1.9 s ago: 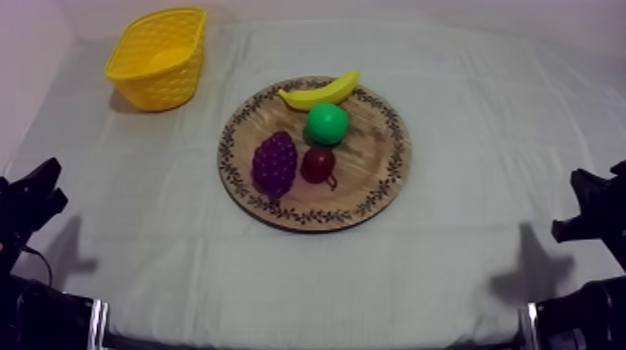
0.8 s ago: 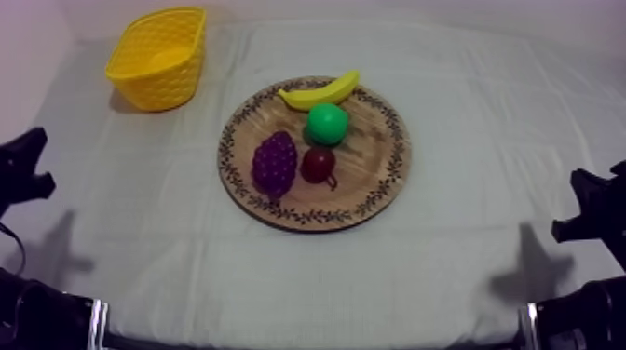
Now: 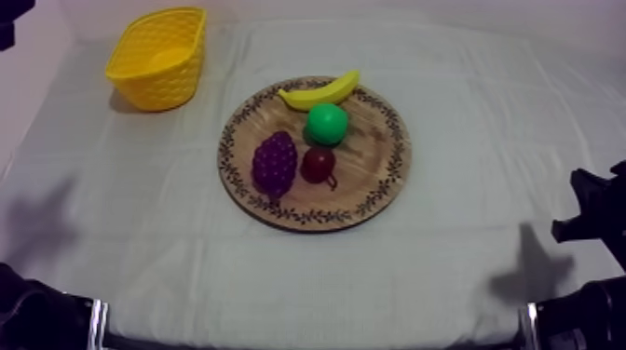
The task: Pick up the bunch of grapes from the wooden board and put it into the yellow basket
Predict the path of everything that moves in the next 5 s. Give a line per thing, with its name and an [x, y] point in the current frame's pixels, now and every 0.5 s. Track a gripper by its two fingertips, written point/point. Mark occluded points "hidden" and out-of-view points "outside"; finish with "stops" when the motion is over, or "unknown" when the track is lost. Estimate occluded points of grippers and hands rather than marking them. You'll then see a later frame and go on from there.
robot's left gripper: [32, 14]/[32, 14] outside [176, 12]/[176, 12] [240, 40]/[240, 40] [247, 71]/[247, 71] [243, 90]/[243, 90] [241, 91]/[241, 91] [229, 99]/[261, 101] [209, 101]/[281, 105] [217, 122]/[286, 130] [232, 149]/[295, 159]

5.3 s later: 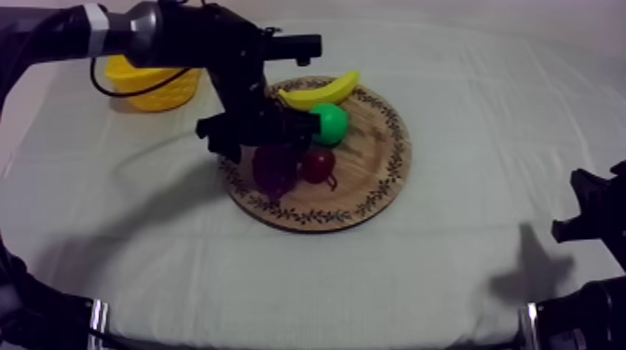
purple bunch of grapes: [275, 165] [275, 165] [275, 166] [274, 168] [261, 148] [215, 104] [146, 69] [119, 31] [135, 17] [152, 33] [160, 41]
robot's left gripper: [235, 154]/[296, 165] [245, 157]/[301, 170] [249, 159]/[295, 170] [251, 161]/[293, 171] [242, 148]/[286, 157] [194, 94]/[240, 96] [121, 75]/[164, 69] [95, 34]/[133, 25] [119, 22]/[154, 15] [144, 54]/[176, 50] [145, 50]/[182, 44]

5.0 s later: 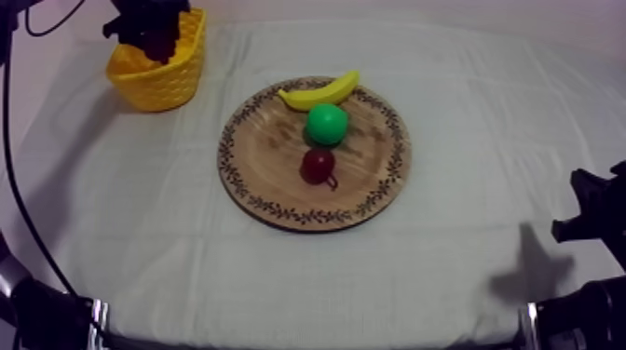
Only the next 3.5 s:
purple bunch of grapes: [160, 41] [153, 59] [150, 66] stops
robot's left gripper: [145, 50]/[182, 44] [147, 45]/[186, 39] [150, 47]/[173, 44] [147, 68]/[154, 68] [106, 122]/[106, 122] [75, 188]/[75, 188] [68, 193]/[68, 193] [55, 176]/[55, 176]

